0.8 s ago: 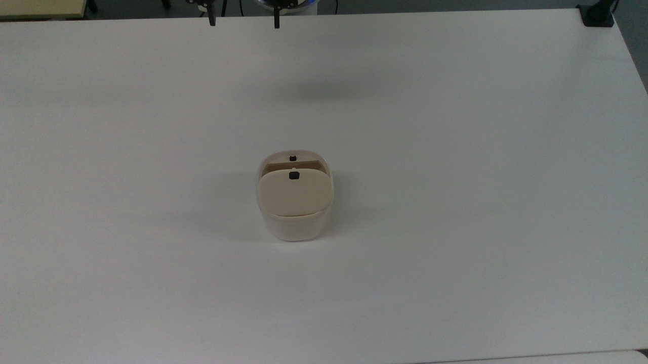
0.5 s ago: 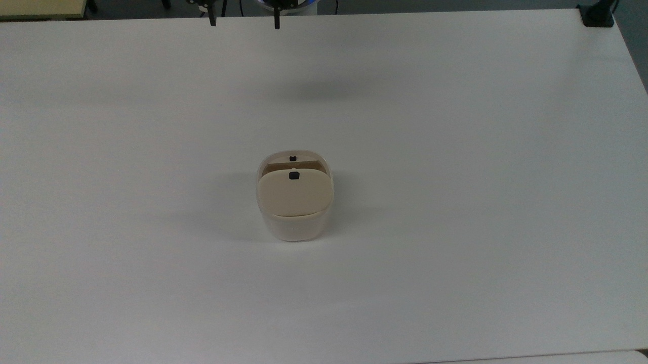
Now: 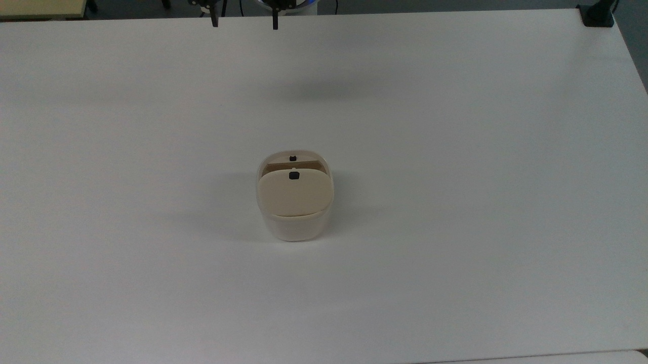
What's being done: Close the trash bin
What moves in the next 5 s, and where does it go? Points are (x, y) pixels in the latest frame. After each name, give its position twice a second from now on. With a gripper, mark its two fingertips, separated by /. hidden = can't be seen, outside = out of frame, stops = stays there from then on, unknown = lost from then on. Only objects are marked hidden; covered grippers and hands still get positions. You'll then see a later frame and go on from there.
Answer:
gripper: (220, 26)/(274, 29) (239, 33)/(257, 33) (250, 36)/(251, 36) (272, 85)/(272, 85) (280, 144)/(280, 143) (280, 176)/(281, 176) (289, 191)/(290, 191) (299, 181)/(300, 181) (308, 179)/(309, 179) (307, 180)/(308, 180) (286, 111)/(287, 111)

